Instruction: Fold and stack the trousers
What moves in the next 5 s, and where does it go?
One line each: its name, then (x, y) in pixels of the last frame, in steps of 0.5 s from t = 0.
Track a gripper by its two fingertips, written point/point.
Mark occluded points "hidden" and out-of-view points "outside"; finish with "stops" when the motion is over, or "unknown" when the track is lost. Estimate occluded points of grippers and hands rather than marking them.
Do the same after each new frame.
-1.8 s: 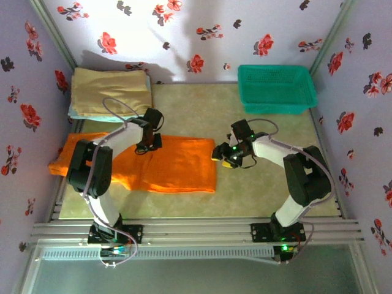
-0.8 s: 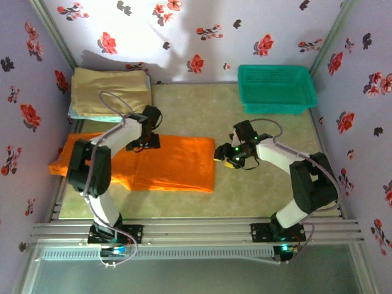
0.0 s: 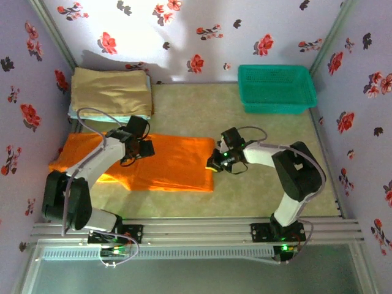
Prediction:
orange trousers: (137, 162) (185, 157) (206, 152) (185, 151) (177, 151) (171, 151) (171, 150) (171, 150) (173, 151) (180, 151) (186, 153)
robot's left gripper: (129, 156)/(148, 151) (130, 151)/(148, 146) (124, 161)/(140, 152) (125, 166)/(131, 159) (130, 164)/(132, 162) (133, 162)/(133, 161) (111, 176)/(122, 158) (127, 147)/(133, 142) (146, 165)/(146, 165) (147, 165)/(147, 164) (173, 176)/(173, 176)
robot's right gripper: (207, 167)/(208, 168) (264, 159)/(264, 160) (269, 140)/(269, 140) (195, 129)/(196, 129) (153, 133)/(154, 134) (145, 136)/(146, 136) (134, 137)/(142, 140) (173, 129)/(174, 129) (200, 165)/(200, 165) (214, 163)/(214, 163) (244, 173)/(244, 173)

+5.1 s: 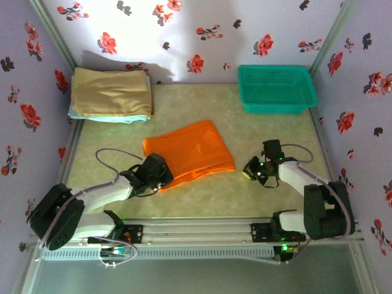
orange trousers: (187, 154) (182, 157) stops
stack of folded tan and blue clothes: (111, 96) (111, 96) (111, 96) (111, 96) (111, 96) (125, 100) (148, 105) (154, 107) stops
robot's left gripper: (171, 176)/(171, 176) (142, 166)/(155, 160) (141, 129)/(157, 124) (136, 121)/(154, 117) (142, 119)/(145, 118) (149, 123)/(152, 122) (184, 129)/(187, 129) (181, 121)/(201, 119) (139, 166)/(158, 158) (141, 170)/(151, 165) (146, 165)/(149, 164)
robot's right gripper: (244, 172)/(244, 173) (245, 159)/(246, 159) (242, 146)/(245, 150) (239, 142)/(246, 151) (237, 138)/(244, 146) (238, 138)/(243, 145) (239, 140)/(245, 147) (233, 144)/(240, 151) (216, 148)/(229, 152) (218, 158)/(228, 160) (214, 159)/(220, 162)

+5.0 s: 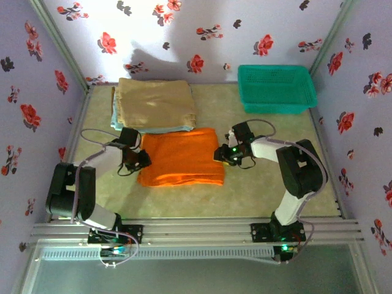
orange trousers: (181, 158) (181, 160) (186, 156) (183, 124) (170, 112) (156, 100) (153, 98) (151, 97) (128, 98) (121, 98) (119, 89)
stack of folded tan and blue clothes: (154, 107) (154, 107) (154, 107) (154, 107) (154, 107) (154, 107) (154, 107) (151, 107) (129, 107) (123, 107) (120, 97)
robot's left gripper: (146, 165)/(149, 164) (144, 164)/(147, 163) (152, 159)/(154, 159) (144, 111)/(146, 110) (118, 90)/(120, 89) (107, 109)/(118, 101) (93, 119)/(107, 106) (104, 147)/(116, 134) (122, 149)/(128, 142) (143, 137)/(143, 136) (143, 120)/(144, 120)
robot's right gripper: (214, 159)/(220, 162) (215, 162)/(215, 162) (223, 160)/(223, 160) (217, 117)/(217, 117) (196, 92)/(197, 93) (188, 100)/(193, 103) (200, 104)/(207, 112) (191, 115)/(191, 116) (167, 113)/(167, 114) (190, 112)/(191, 114) (238, 120)/(239, 122)

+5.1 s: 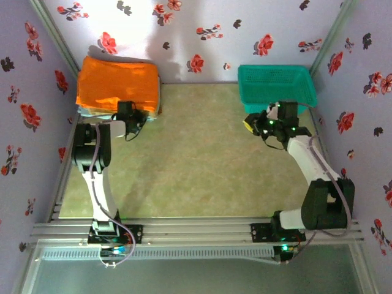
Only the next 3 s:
robot's left gripper: (142, 120)/(143, 120) (130, 118)/(133, 112) (90, 141)/(110, 127) (100, 157)/(122, 152) (104, 143)/(124, 139) (105, 136)/(126, 133) (105, 136)/(126, 133)
robot's right gripper: (244, 121)/(245, 123) (254, 111)/(264, 127) (252, 125)/(271, 131) (262, 142)/(283, 145) (265, 134)/(286, 138) stops

